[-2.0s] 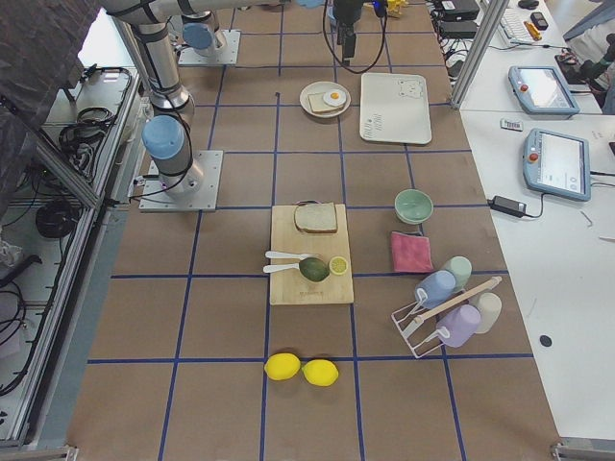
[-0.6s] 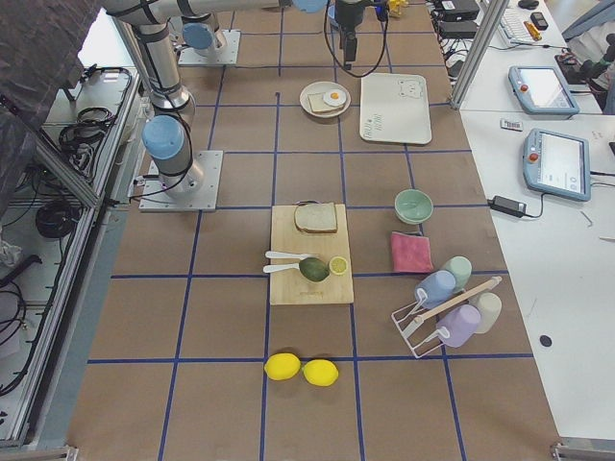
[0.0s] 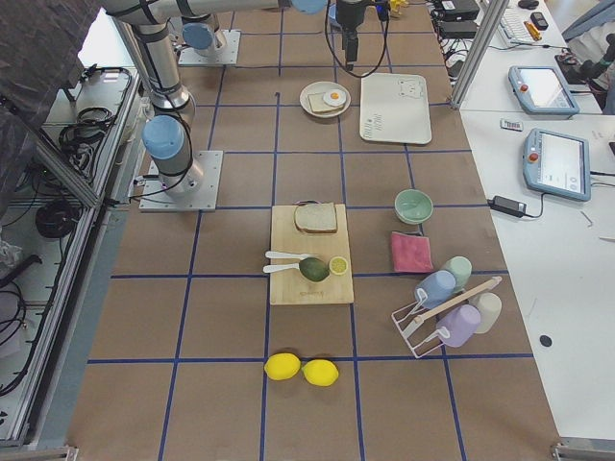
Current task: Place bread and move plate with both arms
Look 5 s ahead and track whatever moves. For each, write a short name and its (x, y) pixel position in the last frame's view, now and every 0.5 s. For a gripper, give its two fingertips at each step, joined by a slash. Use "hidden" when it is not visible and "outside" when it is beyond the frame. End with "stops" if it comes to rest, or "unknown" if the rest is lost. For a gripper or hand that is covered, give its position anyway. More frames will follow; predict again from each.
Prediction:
robot's right gripper: (346, 51)/(349, 70) (348, 50)/(351, 69) (344, 59)/(347, 77) (332, 111)/(334, 126) (325, 167)/(324, 184) (314, 188)/(313, 199) (319, 202)/(319, 206) (320, 204)/(321, 209) stops

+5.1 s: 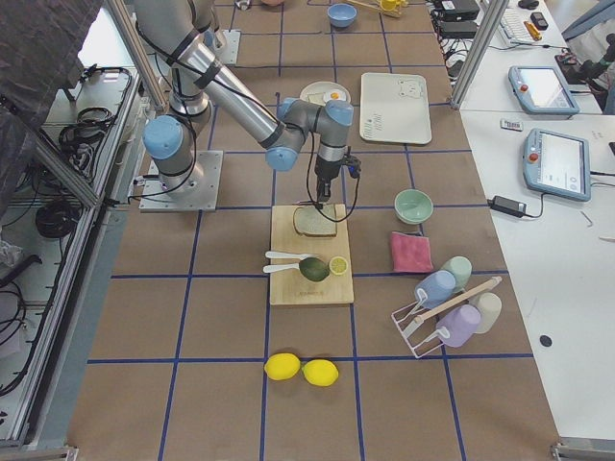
plain bread slice: (315, 221) (329, 198) (330, 158) (331, 117) (332, 86) (331, 91) (331, 95) stops
robot's left gripper: outside outside outside outside outside outside outside outside outside outside (324, 16)/(328, 28)
robot's right gripper: (319, 208)/(319, 209) (335, 187)/(335, 187) (345, 137)/(345, 137) (342, 87)/(343, 88) (332, 72)/(332, 73) (331, 78)/(331, 79) (331, 84)/(331, 84) (328, 86)/(329, 88) (333, 74)/(335, 84) (341, 67)/(344, 82) (337, 60)/(340, 77)

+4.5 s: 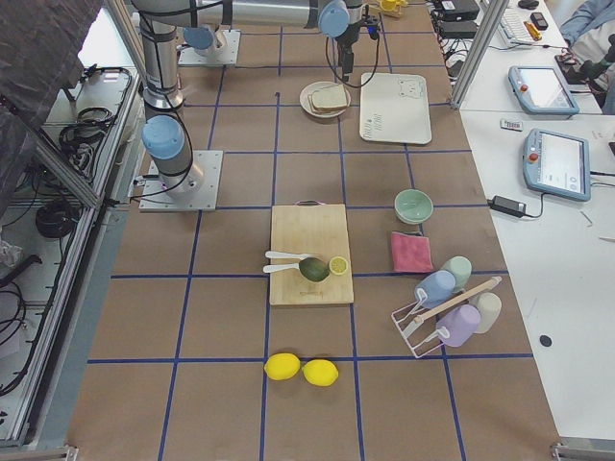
plain bread slice: (329, 97) (329, 97) (329, 97) (329, 97) (330, 96) (330, 95) (333, 91) (338, 84) (350, 83) (370, 89) (390, 94)
round cream plate: (325, 99) (325, 99) (325, 99) (325, 99) (325, 98) (326, 97) (328, 93) (333, 84) (344, 83) (365, 90) (385, 97)
sandwich base bread slice: (324, 102) (324, 102) (324, 102) (324, 101) (325, 100) (325, 99) (328, 95) (333, 88) (344, 86) (364, 93) (383, 99)
robot's left gripper: outside (324, 16)/(328, 28) (321, 46)/(326, 58) (323, 66)/(327, 76) (320, 76)/(323, 84) (319, 80)/(321, 85) (320, 82)/(321, 83) (327, 68)/(328, 69) (339, 54)/(339, 55) (363, 56)/(363, 57) (383, 75)/(383, 76)
robot's right gripper: (341, 67)/(344, 82) (337, 60)/(340, 77) (342, 61)/(347, 78) (353, 56)/(359, 74) (346, 54)/(352, 72) (344, 53)/(350, 72) stops

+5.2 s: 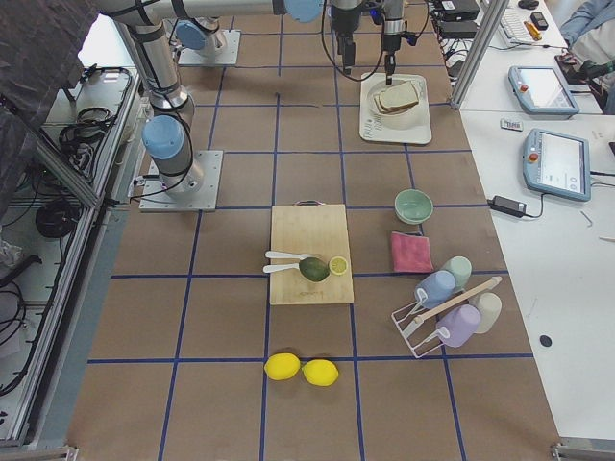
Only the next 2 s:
robot's left gripper: (386, 81)/(386, 81) (387, 76)/(389, 79) (380, 43)/(385, 50) outside/(364, 10) outside

